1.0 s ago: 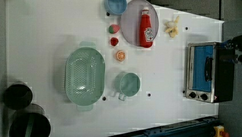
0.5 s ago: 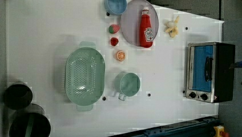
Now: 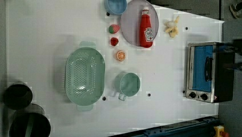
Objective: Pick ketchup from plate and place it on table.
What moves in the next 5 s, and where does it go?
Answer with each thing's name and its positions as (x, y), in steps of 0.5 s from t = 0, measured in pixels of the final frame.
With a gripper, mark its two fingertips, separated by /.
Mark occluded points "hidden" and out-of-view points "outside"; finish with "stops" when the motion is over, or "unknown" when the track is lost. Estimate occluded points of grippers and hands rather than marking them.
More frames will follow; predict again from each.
red plush ketchup bottle: (146, 28) (146, 28) (146, 28) (146, 28) (146, 27) (162, 26) (187, 26) (205, 37) (198, 59) (178, 66) (165, 67)
black robot gripper: (213, 51)/(224, 68) (169, 50)/(182, 57) (156, 43)/(166, 47) (144, 37)/(151, 39) (140, 36)/(146, 37) (154, 35)/(161, 36) (178, 35)/(185, 37) (195, 45)/(203, 47) (189, 66)/(197, 67) (170, 72)/(178, 73) (161, 70)/(171, 75)

